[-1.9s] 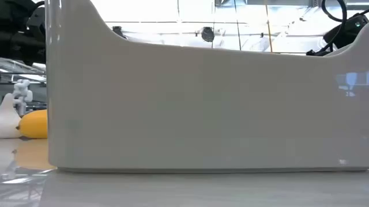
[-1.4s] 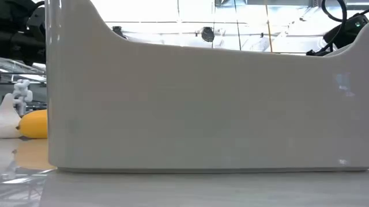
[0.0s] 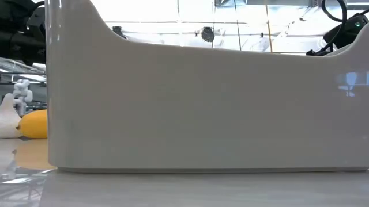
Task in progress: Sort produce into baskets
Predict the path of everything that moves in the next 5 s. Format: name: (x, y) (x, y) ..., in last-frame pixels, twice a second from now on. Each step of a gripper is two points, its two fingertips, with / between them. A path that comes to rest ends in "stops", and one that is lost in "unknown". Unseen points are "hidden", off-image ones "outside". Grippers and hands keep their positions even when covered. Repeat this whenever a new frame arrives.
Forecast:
yellow lemon with dark stem: (39, 124) (39, 124) (39, 124) (39, 124) (39, 124) (39, 124) (37, 124) (37, 120) (53, 106) hidden hidden
left gripper: (101, 60)/(104, 60) (101, 57)/(106, 57) (101, 43)/(108, 44) outside (52, 45)/(86, 52) (51, 83)/(82, 85) (45, 117)/(68, 115) (42, 125)/(56, 122) (68, 101)/(82, 99) (110, 88)/(124, 88) (108, 116)/(126, 113)
right gripper: (274, 78)/(277, 78) (274, 62)/(276, 63) (258, 25)/(261, 26) (243, 10)/(247, 10) (234, 13)/(248, 21) (234, 19)/(255, 31) (236, 25)/(259, 34) (236, 26)/(259, 34) (237, 29)/(261, 35) (244, 41)/(270, 41) (253, 48)/(278, 45)

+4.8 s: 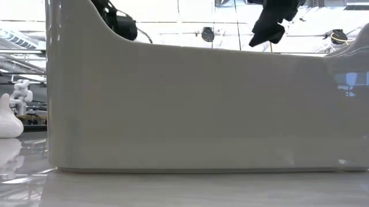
yellow oblong produce: hidden hidden hidden hidden hidden hidden hidden hidden hidden (212, 45) (177, 43)
left gripper: (110, 112)/(124, 109) (105, 122)/(129, 119) (100, 105)/(129, 102) (98, 95)/(127, 92) (98, 96)/(127, 94) (98, 97)/(127, 94) (98, 97)/(127, 94) (98, 97)/(127, 94) (99, 97)/(128, 94) (103, 97)/(131, 94) (93, 89)/(122, 88)
right gripper: (250, 45)/(275, 44) (258, 52)/(283, 47) (277, 66)/(300, 59) (283, 98)/(310, 96) (278, 122)/(306, 121) (284, 129)/(303, 129) (285, 129)/(300, 129) (270, 119)/(285, 119) (243, 81)/(258, 85) (216, 52)/(230, 62) (170, 33)/(179, 47)

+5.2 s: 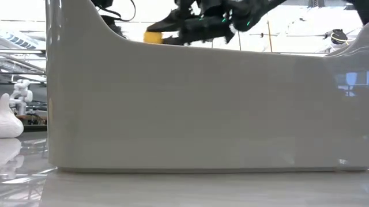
left gripper: (86, 83)/(115, 83) (81, 83)/(110, 83) (75, 83)/(104, 83) (86, 81)/(115, 79) (97, 79)/(125, 74) (144, 72)/(168, 52) (206, 59)/(223, 34) (231, 61)/(249, 42) (225, 76)/(246, 61) (212, 94)/(233, 81) (199, 111)/(221, 101)
right gripper: (146, 29)/(153, 44) (127, 53)/(134, 65) (107, 78)/(115, 86) (145, 68)/(157, 78) (184, 58)/(199, 69) (222, 51)/(239, 51) (269, 29)/(269, 45) (284, 23)/(278, 51) (279, 31)/(278, 56) (277, 36)/(279, 61) (275, 42)/(279, 67)

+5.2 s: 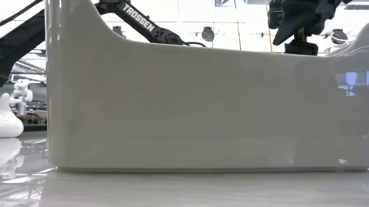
left gripper: (193, 118)/(216, 109) (190, 121)/(213, 113) (188, 124)/(207, 116) (189, 124)/(201, 118) (186, 119)/(197, 114) (174, 101)/(185, 98) (149, 101)/(161, 98) (124, 101)/(137, 98) (99, 96)/(116, 94) (78, 75)/(104, 75) outside
right gripper: (274, 44)/(280, 69) (274, 44)/(280, 69) (274, 44)/(280, 69) (274, 44)/(280, 69) (273, 44)/(278, 69) (269, 43)/(273, 67) (266, 41)/(270, 63) (263, 39)/(266, 60) (259, 37)/(262, 56) (250, 35)/(253, 51) (248, 30)/(249, 49)

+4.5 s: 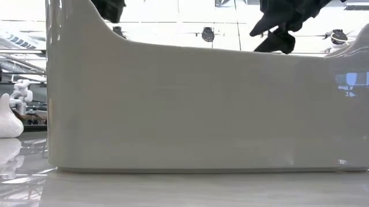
left gripper: (78, 75)/(104, 75) outside outside outside outside outside (108, 16)/(111, 24) (141, 61)/(150, 59) (132, 102)/(146, 99) (120, 116)/(143, 111) (116, 101)/(144, 95)
right gripper: (250, 35)/(254, 51) (248, 31)/(249, 49) (248, 30)/(249, 49) (248, 31)/(249, 49) (248, 31)/(249, 49) (248, 31)/(249, 49) (248, 30)/(250, 49) (247, 26)/(252, 50) (254, 18)/(259, 48) (259, 29)/(267, 52) (272, 72)/(287, 86)

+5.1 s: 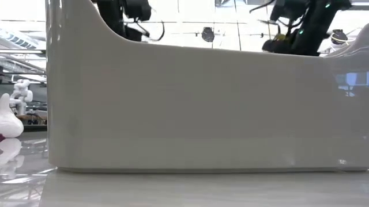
small golden produce: hidden hidden hidden hidden hidden hidden hidden (166, 47) (134, 42) hidden hidden
left gripper: (115, 95)/(144, 89) (127, 83)/(156, 75) (124, 79)/(153, 70) (126, 79)/(155, 70) (135, 71)/(162, 60) (163, 58)/(190, 45) (152, 53)/(178, 38) (100, 51)/(123, 40) (76, 50)/(99, 46) (56, 46)/(79, 45) (38, 58)/(63, 56)
right gripper: (277, 86)/(294, 98) (271, 106)/(294, 112) (269, 123)/(292, 127) (273, 126)/(289, 129) (272, 113)/(286, 116) (261, 81)/(273, 89) (216, 51)/(227, 65) (159, 41)/(168, 58) (126, 42)/(135, 58) (133, 53)/(149, 66) (176, 42)/(196, 38)

